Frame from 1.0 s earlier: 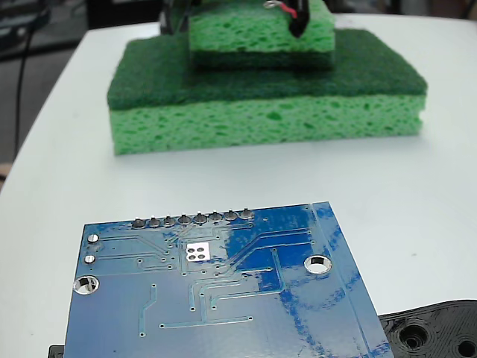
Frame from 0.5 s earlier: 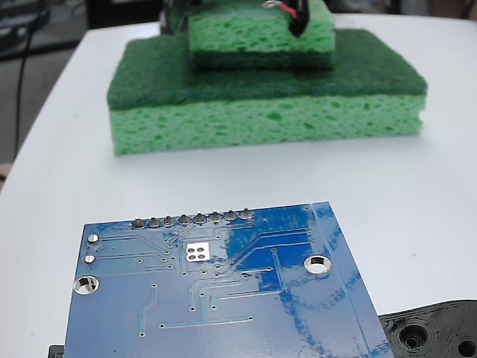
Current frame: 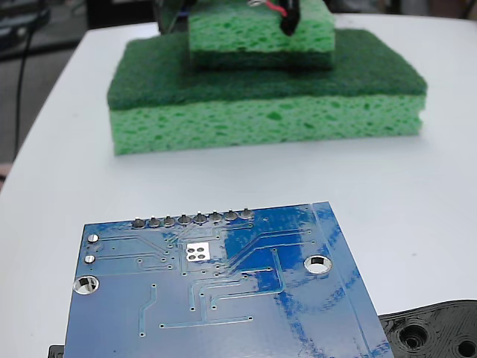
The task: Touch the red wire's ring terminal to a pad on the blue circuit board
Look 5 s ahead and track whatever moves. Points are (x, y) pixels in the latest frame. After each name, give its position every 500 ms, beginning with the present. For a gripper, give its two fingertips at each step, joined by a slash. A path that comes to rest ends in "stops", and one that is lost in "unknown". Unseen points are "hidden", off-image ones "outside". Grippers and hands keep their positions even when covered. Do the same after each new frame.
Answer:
red wire with ring terminal: (270, 5) hidden hidden hidden (236, 123) (225, 155) (213, 176) (208, 201) (203, 203) hidden hidden
black robot gripper: (288, 34)/(164, 33) outside outside outside (238, 73)/(31, 91) (223, 98)/(16, 125) (214, 116)/(6, 145) (209, 139)/(6, 170) (206, 141)/(4, 173) outside outside

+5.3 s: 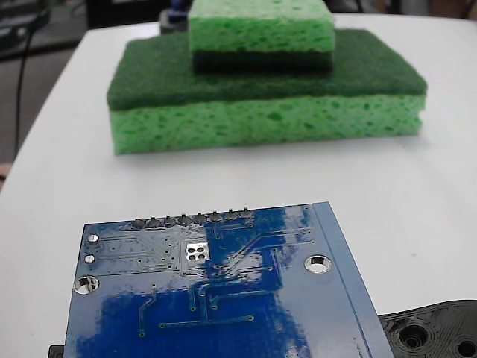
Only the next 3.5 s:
black robot gripper: outside outside (300, 17)/(181, 12) (288, 33)/(165, 26) stops

